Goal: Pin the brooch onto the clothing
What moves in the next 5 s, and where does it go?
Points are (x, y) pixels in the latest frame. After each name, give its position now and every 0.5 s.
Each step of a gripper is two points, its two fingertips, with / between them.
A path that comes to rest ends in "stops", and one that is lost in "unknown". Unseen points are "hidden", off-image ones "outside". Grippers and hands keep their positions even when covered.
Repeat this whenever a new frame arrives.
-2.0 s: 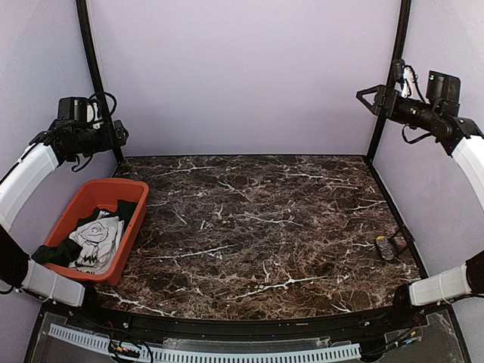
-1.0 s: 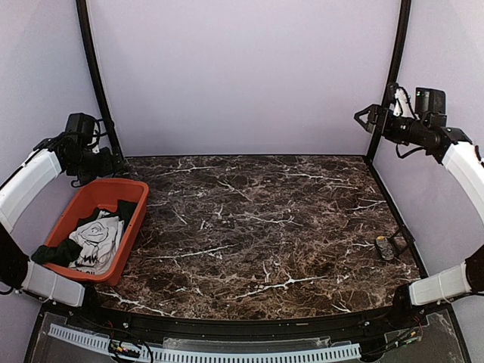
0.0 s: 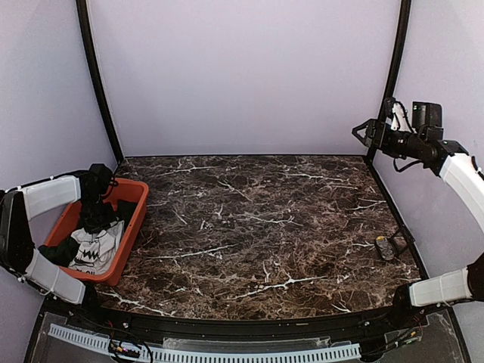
white and green Charlie Brown T-shirt: (91, 241) (125, 208) (243, 204) (262, 237) (265, 243) (267, 248) (269, 244) (240, 180) (227, 203) (226, 239) (226, 240)
robot's left gripper: (102, 230)/(104, 229) (115, 115)/(116, 115) (225, 159)/(232, 160) (221, 137)/(243, 143) (249, 201)/(263, 211) (253, 222)/(262, 226) (257, 220)/(258, 220) (240, 150)/(240, 150) (226, 179)/(227, 179) (202, 212)/(214, 230) (234, 239)/(243, 259)
robot's right gripper: (353, 131)/(373, 140) (349, 121)/(366, 129) (334, 116)/(346, 110) (320, 146)/(339, 143) (326, 168)/(349, 164) (320, 183)/(343, 178) (312, 194)/(334, 188) (300, 195)/(321, 189) (285, 204)/(297, 185) (287, 190)/(299, 167) (288, 189)/(301, 166)

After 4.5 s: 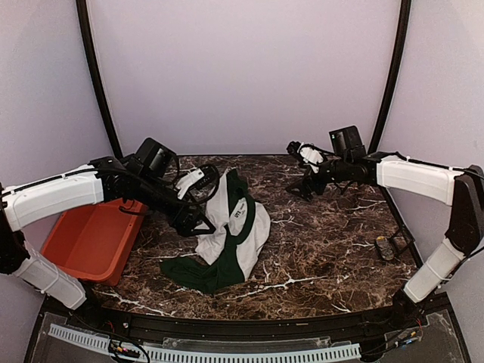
white and green Charlie Brown T-shirt: (226, 240) (226, 240) (226, 240) (226, 240) (226, 240) (226, 240) (226, 239) (222, 237) (212, 241) (208, 241) (207, 241)
robot's left gripper: (202, 212)/(214, 230) (234, 239)/(243, 259) (212, 240)/(226, 255) (218, 247)/(233, 259) (228, 243)/(239, 254) (218, 252)/(231, 262) (223, 256)/(230, 261) (220, 245)/(221, 246) (196, 261)/(197, 262) (191, 259)/(191, 261) (183, 244)/(190, 261)
robot's right gripper: (287, 190)/(299, 167) (288, 189)/(301, 166) (285, 190)/(297, 167) (283, 193)/(295, 169) (281, 191)/(293, 167) (281, 193)/(293, 168) (277, 200)/(288, 175) (271, 208)/(272, 180) (247, 204)/(242, 180) (240, 212)/(235, 198) (239, 199)/(238, 199)

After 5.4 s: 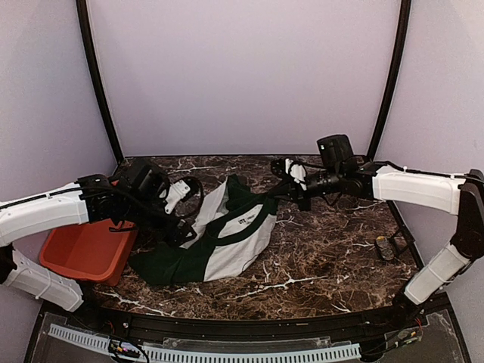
white and green Charlie Brown T-shirt: (213, 239) (215, 240) (216, 240) (218, 229) (230, 173) (244, 151) (241, 173) (238, 195) (234, 209) (229, 213) (228, 213)
robot's left gripper: (176, 214)/(196, 237) (205, 229)/(219, 248) (215, 242)/(219, 250) (213, 240)/(214, 241) (198, 98)/(200, 100) (191, 51)/(193, 53) (167, 12)/(169, 13) (187, 94)/(188, 95) (193, 145)/(194, 147) (166, 132)/(179, 149) (157, 144)/(180, 159)
robot's right gripper: (268, 195)/(268, 195) (276, 205)/(276, 205) (278, 204)/(278, 204) (280, 201)/(280, 201) (289, 99)/(289, 99) (304, 37)/(304, 37) outside (285, 89)/(285, 89) (276, 135)/(283, 126) (286, 122)/(308, 105) (247, 170)/(266, 157)

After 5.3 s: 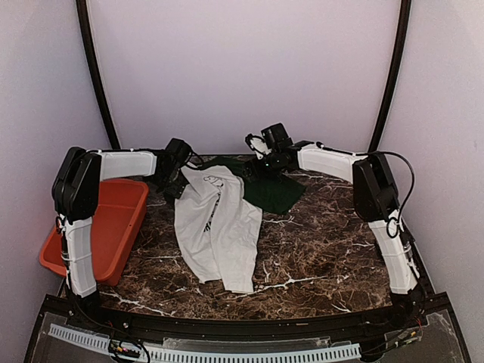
white and green Charlie Brown T-shirt: (228, 213) (229, 212) (245, 209) (260, 205) (262, 204) (263, 204) (262, 204) (258, 201) (254, 198) stops
robot's left gripper: (152, 177)/(175, 189) (153, 184)/(177, 193) (159, 186)/(180, 193) (177, 179)/(197, 178) (205, 192)/(219, 186) (215, 184)/(221, 181) (193, 170)/(194, 170) (180, 152)/(181, 151) (181, 168)/(185, 168) (163, 168)/(188, 165) (195, 211)/(222, 212)
robot's right gripper: (243, 174)/(262, 166) (254, 188)/(261, 185) (296, 180)/(296, 180) (303, 175)/(303, 175) (304, 178)/(304, 178) (304, 178)/(304, 178) (318, 172)/(318, 172) (325, 157)/(325, 157) (316, 165)/(318, 164) (303, 154)/(327, 143) (271, 219)/(294, 206)

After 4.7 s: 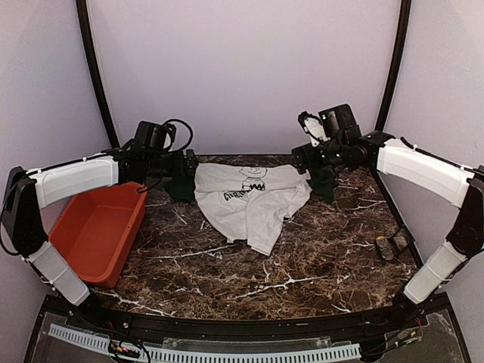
white and green Charlie Brown T-shirt: (253, 197) (253, 197) (253, 197) (253, 197) (252, 199) (251, 207) (249, 215) stops
robot's left gripper: (170, 166)/(197, 163) (198, 224)/(225, 225) (208, 229)/(224, 228) (217, 227)/(217, 227) (200, 213)/(201, 213) (177, 220)/(177, 221) (163, 235)/(171, 237) (165, 165)/(192, 169) (206, 150)/(225, 160) (202, 165)/(218, 174) (203, 168)/(213, 172)
robot's right gripper: (292, 160)/(318, 150) (267, 230)/(290, 219) (264, 239)/(281, 231) (272, 237)/(272, 237) (291, 216)/(291, 216) (315, 226)/(315, 226) (321, 236)/(329, 228) (301, 193)/(321, 178) (283, 175)/(296, 161) (270, 179)/(281, 164) (269, 178)/(276, 169)

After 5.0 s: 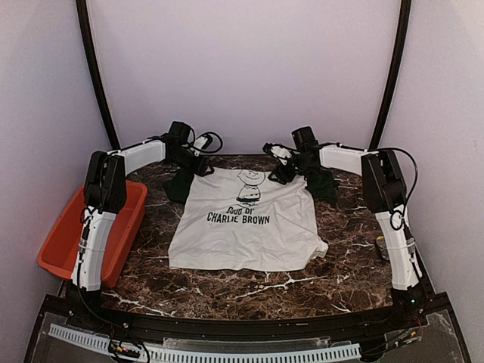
white and green Charlie Brown T-shirt: (249, 215) (249, 215) (248, 215) (247, 218) (246, 222) (246, 226) stops
robot's left gripper: (203, 168)/(213, 172) (210, 175)/(211, 175) (203, 174)/(204, 175) (198, 190)/(200, 191) (195, 188)/(201, 192) (179, 172)/(198, 179) (192, 168)/(212, 176) (197, 180)/(216, 191) (188, 166)/(208, 178) (174, 160)/(195, 170) (173, 144)/(197, 147)
robot's right gripper: (270, 178)/(277, 168) (268, 182)/(273, 174) (272, 176)/(277, 168) (275, 185)/(276, 184) (270, 212)/(272, 207) (280, 232)/(282, 227) (264, 218)/(269, 206) (233, 240)/(238, 230) (235, 256)/(237, 247) (239, 255)/(242, 244) (269, 158)/(282, 148)

